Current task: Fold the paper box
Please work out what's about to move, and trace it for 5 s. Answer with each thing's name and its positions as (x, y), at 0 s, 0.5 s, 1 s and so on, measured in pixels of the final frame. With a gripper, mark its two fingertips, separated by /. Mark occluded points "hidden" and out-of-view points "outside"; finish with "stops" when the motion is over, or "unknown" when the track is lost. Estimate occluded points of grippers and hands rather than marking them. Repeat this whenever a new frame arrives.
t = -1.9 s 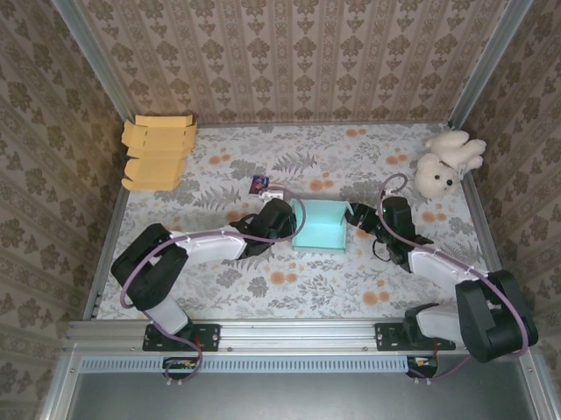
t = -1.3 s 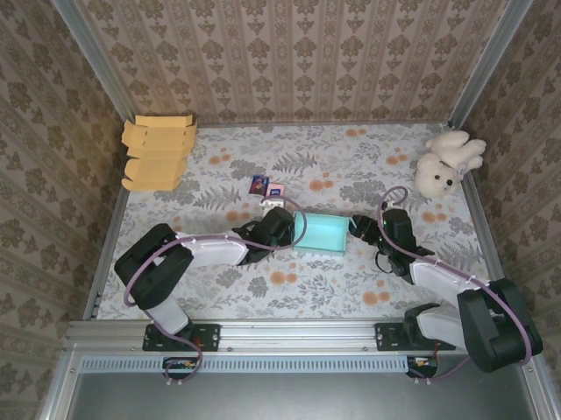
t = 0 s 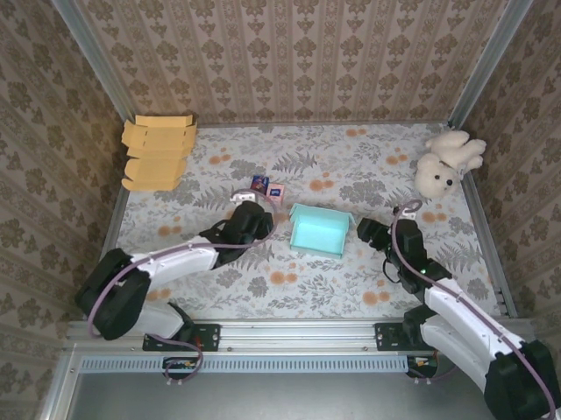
robot's left gripper: (253, 218)/(266, 217) (249, 202)/(272, 188) (269, 213)/(291, 198) (279, 216)/(299, 202) (287, 221)/(303, 208) (296, 223)/(310, 213) (299, 225)/(312, 214) (301, 227)/(313, 217) (298, 233)/(307, 224) (293, 233)/(303, 225) (279, 243)/(298, 229)
robot's right gripper: (364, 221)/(384, 228) (355, 201)/(375, 214) (345, 201)/(365, 220) (337, 206)/(357, 225) (333, 208)/(351, 227) (332, 209)/(348, 228) (329, 210)/(345, 229) (327, 214)/(345, 231) (332, 224)/(351, 238) (344, 221)/(365, 235) (337, 233)/(360, 244)

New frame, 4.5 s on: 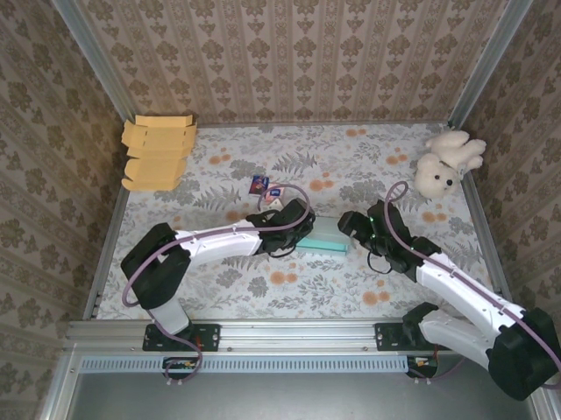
mint green paper box: (322, 236) (317, 238) (315, 239) (310, 242) (308, 241) (303, 237) stops
robot's left gripper: (293, 233)/(303, 225) (279, 243)/(298, 229) (271, 249)/(292, 236) (267, 252)/(287, 240) (267, 246)/(287, 237) (264, 240)/(284, 232) (250, 245)/(276, 229) (266, 241)/(290, 223) (267, 246)/(291, 227) (269, 247)/(292, 228) (270, 243)/(294, 223)
robot's right gripper: (344, 221)/(365, 235) (337, 233)/(360, 244) (335, 237)/(358, 247) (331, 242)/(355, 249) (315, 227)/(340, 228) (313, 234)/(334, 234) (313, 233)/(332, 234) stops

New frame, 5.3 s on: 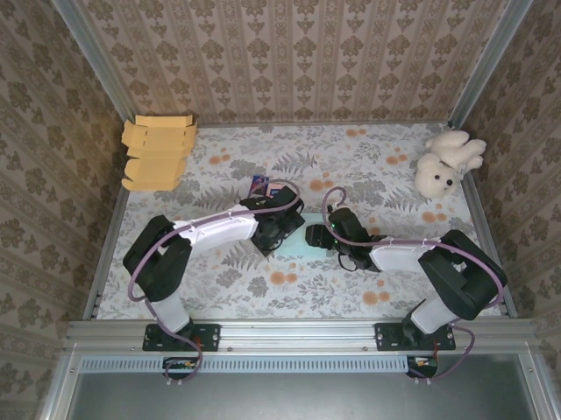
robot's right gripper: (310, 232)/(329, 233) (310, 232)/(329, 233) (310, 232)/(329, 233) (310, 232)/(329, 233) (310, 232)/(329, 232) (311, 238)/(332, 238) (314, 243)/(333, 242) (315, 249)/(328, 249) stops

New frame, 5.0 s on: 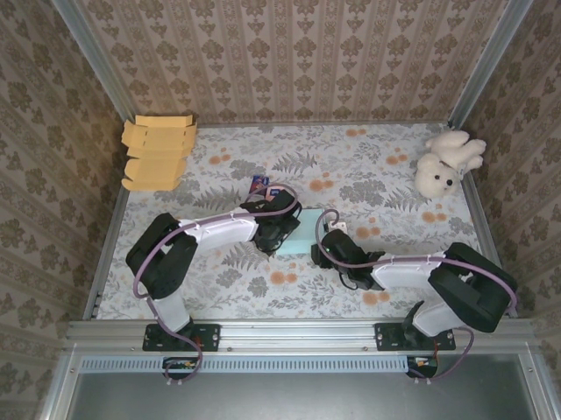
mint green paper box: (300, 232) (297, 229) (296, 227) stops
robot's left gripper: (272, 245)/(289, 226) (271, 243)/(287, 225) (270, 241)/(285, 223) (269, 240)/(285, 222) (269, 240)/(285, 222) (269, 240)/(284, 222) (270, 240)/(286, 223) (273, 245)/(294, 228) (266, 205)/(292, 200) (275, 201)/(297, 201) (276, 205)/(298, 206)
robot's right gripper: (315, 248)/(327, 247) (312, 246)/(324, 243) (310, 243)/(324, 239) (311, 245)/(328, 241) (313, 244)/(326, 241) (300, 238)/(311, 235) (306, 224)/(316, 222) (314, 220)/(323, 221) (321, 208)/(322, 208) (317, 210)/(318, 210) (316, 214)/(317, 214)

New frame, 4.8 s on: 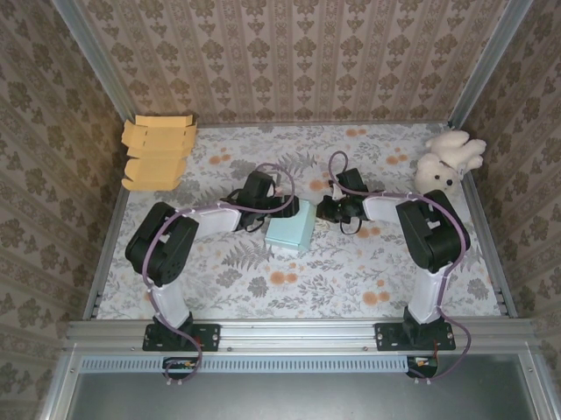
robot's left gripper: (273, 205)/(295, 205) (286, 204)/(308, 207) (287, 205)/(310, 208) (289, 204)/(311, 207) (289, 203)/(311, 205) (284, 208)/(307, 210) (274, 208)/(298, 209) (268, 229)/(292, 231) (267, 239)/(291, 240) (271, 245)/(294, 246) (278, 243)/(301, 244)
robot's right gripper: (317, 214)/(318, 215) (316, 214)/(317, 214) (316, 214)/(317, 214) (316, 213)/(317, 214) (316, 213)/(317, 214) (317, 213)/(318, 213) (318, 216)/(319, 217) (327, 239)/(328, 239) (325, 248)/(326, 248) (321, 251)/(322, 251) (318, 250)/(319, 250)

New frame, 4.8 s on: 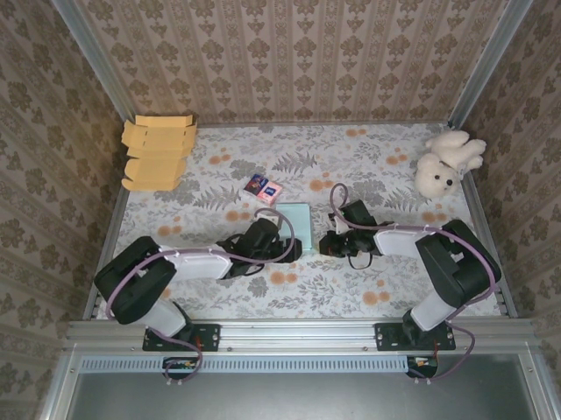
mint green paper box: (294, 228) (304, 225) (310, 224) (314, 224) (317, 223) (316, 224) (315, 224) (315, 224) (315, 222) (328, 196) (339, 186)
robot's left gripper: (274, 245)/(297, 246) (288, 239)/(311, 240) (294, 233)/(316, 234) (295, 238)/(318, 238) (290, 226)/(312, 224) (261, 217)/(286, 213) (273, 245)/(296, 238) (284, 240)/(305, 232) (287, 227)/(306, 219) (299, 189)/(320, 183) (313, 178)/(334, 174)
robot's right gripper: (319, 250)/(320, 250) (318, 250)/(319, 250) (323, 251)/(324, 251) (325, 249)/(326, 250) (318, 252)/(319, 252) (331, 223)/(349, 225) (327, 202)/(349, 203) (324, 207)/(342, 209) (324, 207)/(337, 210) (337, 192)/(351, 196) (350, 185)/(363, 191)

